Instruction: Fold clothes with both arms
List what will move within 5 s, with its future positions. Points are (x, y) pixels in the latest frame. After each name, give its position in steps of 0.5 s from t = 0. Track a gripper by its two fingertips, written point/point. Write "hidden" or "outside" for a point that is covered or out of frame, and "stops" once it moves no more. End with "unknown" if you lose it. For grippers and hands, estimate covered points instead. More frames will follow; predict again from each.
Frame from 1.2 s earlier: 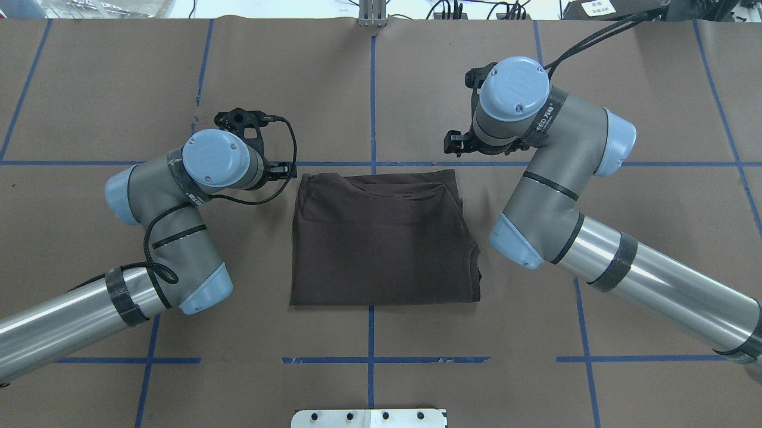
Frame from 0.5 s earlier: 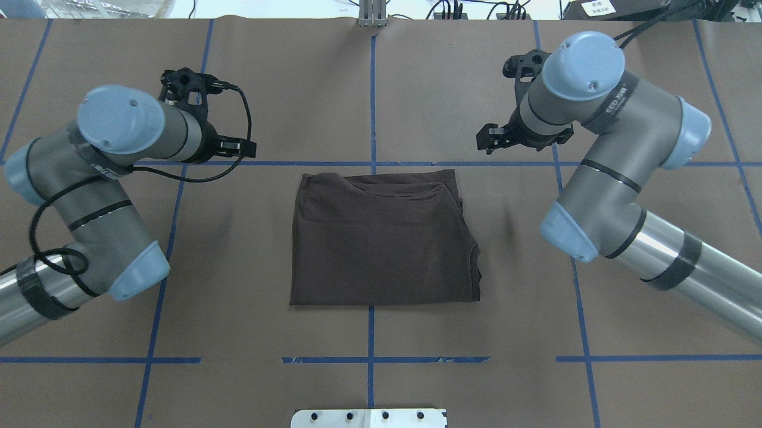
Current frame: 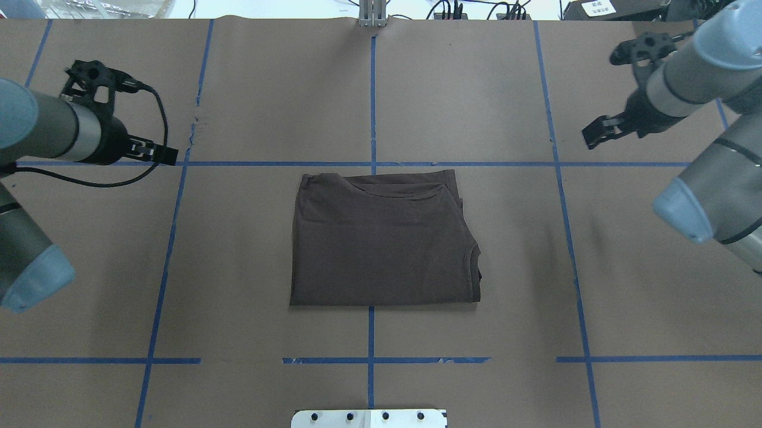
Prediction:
robot's left gripper: (83, 139)/(130, 156) outside/(21, 157) outside outside outside outside outside outside outside stops
robot's right gripper: (651, 146)/(697, 131) outside outside outside outside outside outside outside outside outside outside

